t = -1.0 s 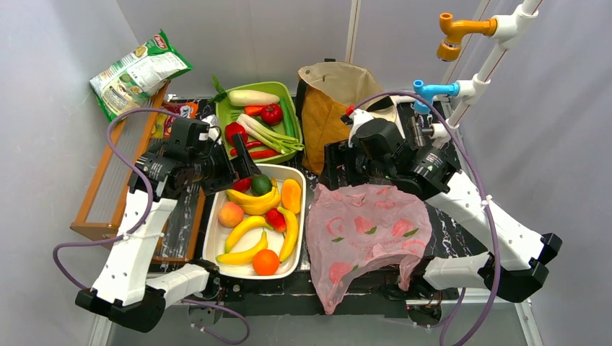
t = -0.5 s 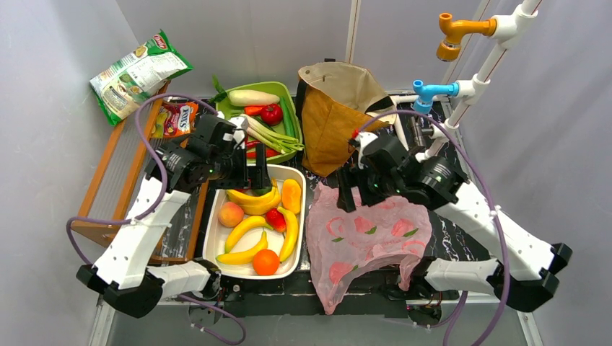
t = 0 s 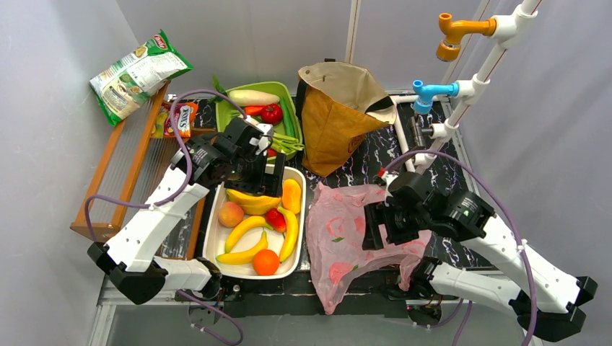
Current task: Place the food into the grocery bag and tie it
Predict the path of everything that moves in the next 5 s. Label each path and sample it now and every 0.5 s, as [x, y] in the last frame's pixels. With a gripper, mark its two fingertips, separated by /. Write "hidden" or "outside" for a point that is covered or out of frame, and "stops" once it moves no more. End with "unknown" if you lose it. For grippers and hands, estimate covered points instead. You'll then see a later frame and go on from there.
pink plastic grocery bag: [363, 235] [363, 235] [363, 235] [363, 235] [363, 235] [364, 235] [365, 231] [364, 219] [354, 209] [350, 210] [351, 224]
robot's left gripper: [250, 188]/[282, 193] [255, 191]/[287, 199] [249, 190]/[281, 199] [246, 192]/[278, 199] [247, 192]/[280, 199] [248, 195]/[281, 199] [249, 190]/[282, 194] [254, 178]/[287, 182] [244, 180]/[279, 184] [230, 187]/[265, 190] [218, 204]/[253, 207]
robot's right gripper: [364, 245]/[386, 239] [372, 261]/[391, 245] [356, 270]/[367, 245] [351, 268]/[357, 241] [350, 272]/[356, 244] [349, 275]/[355, 250] [354, 247]/[354, 247] [349, 202]/[349, 202] [347, 172]/[347, 172] [329, 168]/[329, 168] [324, 184]/[324, 184]

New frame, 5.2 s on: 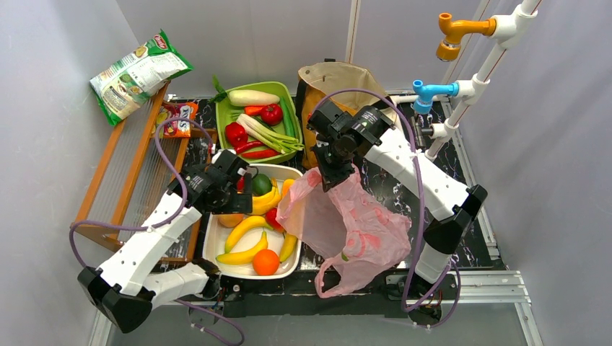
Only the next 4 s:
pink plastic grocery bag: [351, 228] [351, 229] [352, 231] [353, 232] [355, 233] [353, 229] [352, 225] [351, 219] [340, 215]
peach: [230, 214] [230, 214] [230, 214] [230, 214] [231, 213] [233, 196] [250, 198] [271, 197] [302, 195]
robot's left gripper: [210, 209]/[244, 208] [217, 213]/[248, 212] [216, 217]/[247, 214] [216, 220]/[244, 216] [220, 219]/[241, 216] [223, 199]/[244, 195] [234, 206]/[254, 204] [264, 198]/[277, 201] [295, 193]/[307, 198]
robot's right gripper: [325, 189]/[325, 189] [326, 189]/[326, 189] [327, 192]/[327, 192] [329, 193]/[329, 193] [330, 194]/[330, 194] [328, 190]/[328, 190] [331, 183]/[331, 183] [326, 175]/[326, 175] [328, 172]/[328, 172]

